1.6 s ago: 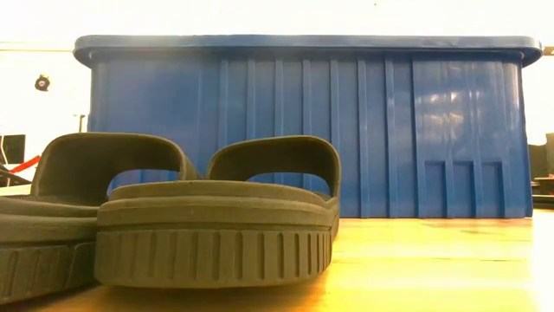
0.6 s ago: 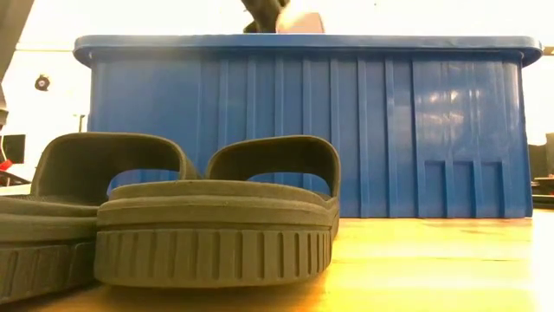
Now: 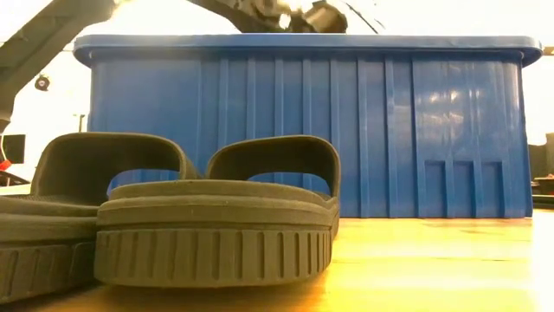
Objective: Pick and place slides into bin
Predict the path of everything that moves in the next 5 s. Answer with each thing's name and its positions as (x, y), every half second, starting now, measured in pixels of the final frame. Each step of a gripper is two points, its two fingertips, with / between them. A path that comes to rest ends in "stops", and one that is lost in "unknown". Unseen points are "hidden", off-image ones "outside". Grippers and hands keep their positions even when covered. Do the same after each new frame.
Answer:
black slide sandal: (219, 211) (219, 211) (219, 211) (219, 211) (219, 211) (219, 211) (219, 211) (219, 211) (219, 211) (219, 211) (272, 216)
black slide sandal: (71, 216) (71, 216) (71, 216) (71, 216) (71, 216) (71, 216) (71, 216) (71, 216) (71, 216) (71, 216) (88, 220)
left gripper: (294, 113)/(310, 109) (293, 137)/(309, 133) (291, 157)/(309, 154) (284, 162)/(311, 158) (282, 158)/(313, 154) (277, 81)/(307, 78) outside outside outside outside outside

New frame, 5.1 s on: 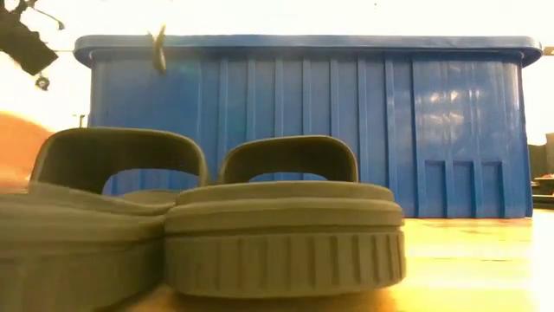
pink slide sandal: (13, 152) hidden hidden (310, 17) hidden hidden hidden hidden hidden hidden hidden
left gripper: outside outside outside (293, 29)/(304, 24) (294, 90)/(308, 87) (296, 126)/(309, 122) (293, 145)/(313, 141) (287, 136)/(318, 132) (295, 89)/(302, 84) (319, 9)/(264, 1) (248, 10)/(241, 3)

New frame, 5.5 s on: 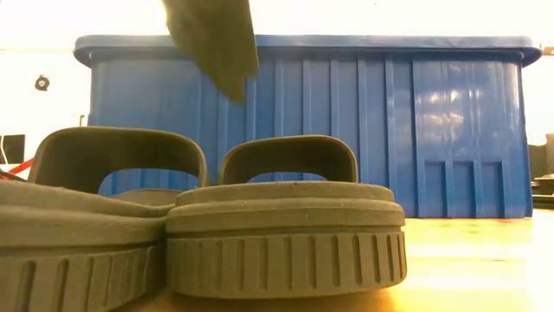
black slide sandal: (287, 218) (287, 220) (327, 159) (393, 57) (362, 8) (354, 0) (365, 12) (347, 36) hidden hidden hidden
blue plastic bin: (308, 126) (308, 126) (312, 120) (317, 112) (318, 119) stops
left gripper: (240, 102)/(255, 76) (295, 182)/(293, 166) (339, 141)/(333, 131) (385, 42)/(376, 33) outside outside (367, 21)/(357, 17) (359, 51)/(348, 48) (347, 89)/(336, 85) (334, 126)/(324, 122) (328, 134)/(317, 131)

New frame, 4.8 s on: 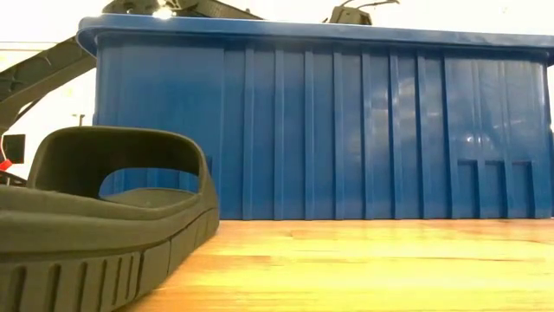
left gripper: (329, 132)/(319, 128) (326, 138)/(315, 135) (326, 145)/(311, 141) (329, 150)/(307, 146) (329, 151)/(305, 148) (329, 153)/(303, 149) outside outside outside outside outside

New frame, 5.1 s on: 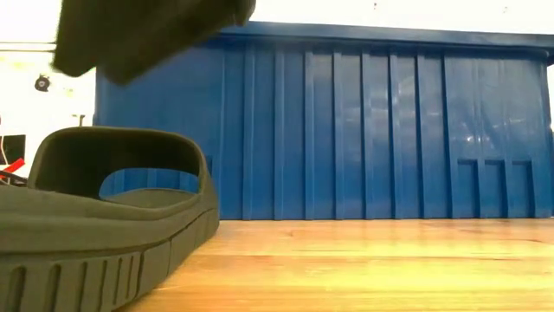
black slide sandal: (92, 221) (93, 220) (112, 147) (126, 24) hidden (384, 5) hidden hidden hidden hidden hidden
right gripper: (66, 71)/(118, 81) (76, 185)/(157, 203) (87, 136)/(156, 151) (95, 9)/(151, 19) outside outside (397, 104)/(414, 107) (383, 141)/(401, 145) (377, 158)/(400, 161) (373, 144)/(403, 147) (379, 109)/(406, 113)

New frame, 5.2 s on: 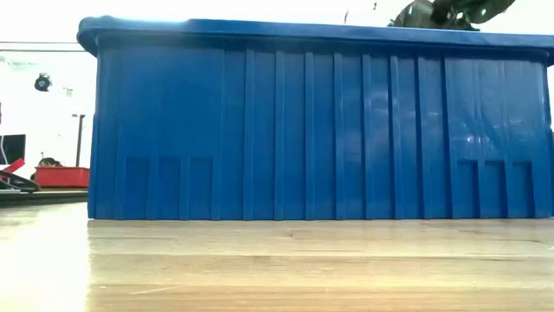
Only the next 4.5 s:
right gripper: (381, 95)/(407, 99) (421, 20)/(445, 41) (465, 20)/(485, 40) (449, 8)/(467, 31) (443, 16)/(457, 31) (438, 21)/(452, 33) (433, 25)/(446, 35) (431, 28)/(443, 36) stops

